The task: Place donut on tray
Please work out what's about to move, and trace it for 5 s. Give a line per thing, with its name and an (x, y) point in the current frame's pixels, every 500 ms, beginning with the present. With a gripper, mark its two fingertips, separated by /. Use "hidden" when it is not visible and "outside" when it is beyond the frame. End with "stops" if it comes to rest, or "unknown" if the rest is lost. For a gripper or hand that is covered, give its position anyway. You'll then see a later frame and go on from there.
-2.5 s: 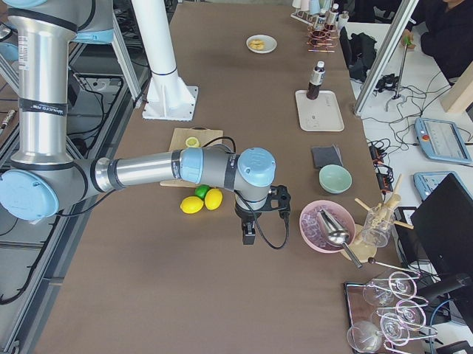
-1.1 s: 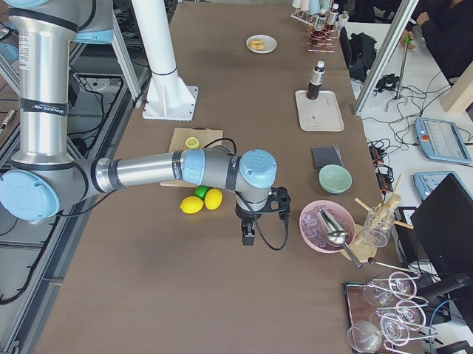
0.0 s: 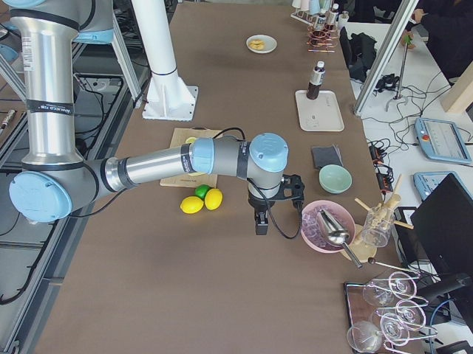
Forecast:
white plate: (261, 44) (261, 44) (261, 44) (261, 44) (261, 44) (261, 44) (261, 44) (261, 44) (261, 44) (264, 39) (268, 34)
golden donut: (256, 44) (256, 44) (256, 44) (256, 44) (256, 44) (256, 44) (256, 44) (256, 44) (257, 44) (260, 39) (263, 34)
robot's left gripper: outside outside outside outside outside (261, 9)/(260, 14) (265, 25)/(264, 30) (264, 30)/(263, 35) (263, 34)/(262, 38) (263, 37)/(262, 37) (264, 33)/(264, 33)
robot's right gripper: (258, 203)/(260, 230) (267, 195)/(268, 221) (269, 192)/(271, 218) (270, 190)/(272, 216) (269, 191)/(272, 216) (269, 190)/(273, 215) (268, 189)/(272, 213) (269, 187)/(273, 211) (270, 185)/(273, 210) stops

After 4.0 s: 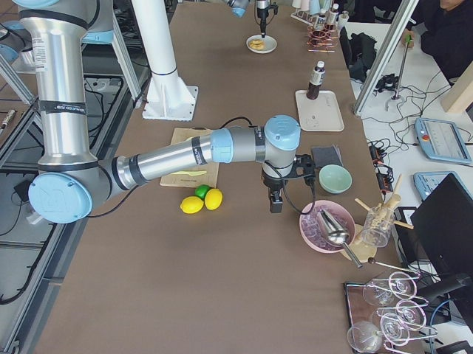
white plate: (261, 44) (264, 39) (268, 34) (271, 30) (276, 31) (271, 57) (266, 73) (263, 77) stops
golden donut: (256, 44) (260, 39) (263, 34) (266, 30) (271, 30) hidden hidden (259, 77) stops
robot's left gripper: (263, 34)/(262, 38) (263, 36)/(262, 37) (264, 34)/(264, 34) (272, 22)/(272, 22) (273, 35)/(273, 35) (268, 52)/(269, 52) (259, 64)/(259, 64) (256, 66)/(256, 66) (254, 67)/(254, 68) stops
robot's right gripper: (270, 185)/(273, 210) (270, 185)/(273, 209) (270, 183)/(274, 207) (275, 173)/(279, 197) (288, 131)/(292, 151) (283, 98)/(285, 116) (269, 84)/(270, 100) (258, 78)/(260, 93) stops

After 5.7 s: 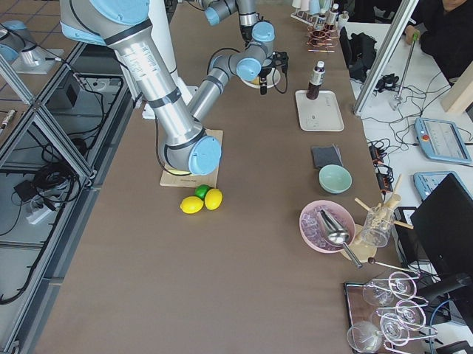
white plate: (261, 76) (261, 76) (261, 76) (262, 77) (264, 79) (278, 83) (296, 89) (308, 95) (316, 101) (322, 106) (322, 110)
golden donut: (256, 77) (256, 77) (256, 77) (258, 79) (260, 80) (275, 84) (294, 90) (306, 96) (314, 102) (320, 108) (321, 111)
robot's left gripper: (252, 65)/(252, 65) (252, 65)/(252, 65) (252, 64)/(252, 65) (251, 62)/(254, 64) (251, 54)/(257, 58) (267, 28)/(274, 29) (270, 20)/(277, 21) (271, 14)/(277, 17) outside/(274, 2) outside outside
robot's right gripper: (262, 81)/(263, 94) (262, 87)/(262, 90) (262, 88)/(262, 88) (263, 88)/(263, 88) (263, 89)/(263, 89) (264, 102)/(264, 103) (281, 106)/(281, 106) (309, 103)/(309, 103) (316, 108)/(316, 109) (310, 117)/(309, 118) (312, 121)/(312, 121)

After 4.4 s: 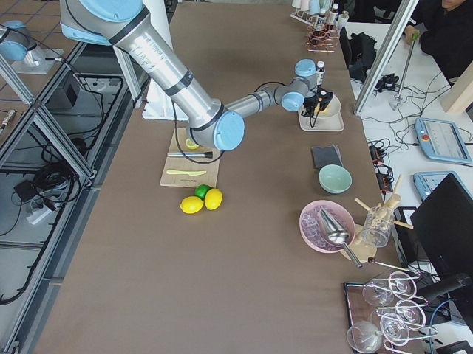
white plate: (321, 105) (322, 109) (323, 113) stops
robot's right gripper: (312, 116)/(312, 116) (310, 120)/(310, 121) (316, 119)/(316, 121) (328, 118)/(323, 128) (327, 139)/(325, 155) (294, 144)/(294, 162) (262, 190)/(268, 212) (245, 235)/(251, 262) (248, 237)/(250, 266) (251, 232)/(253, 260) (257, 229)/(258, 257)

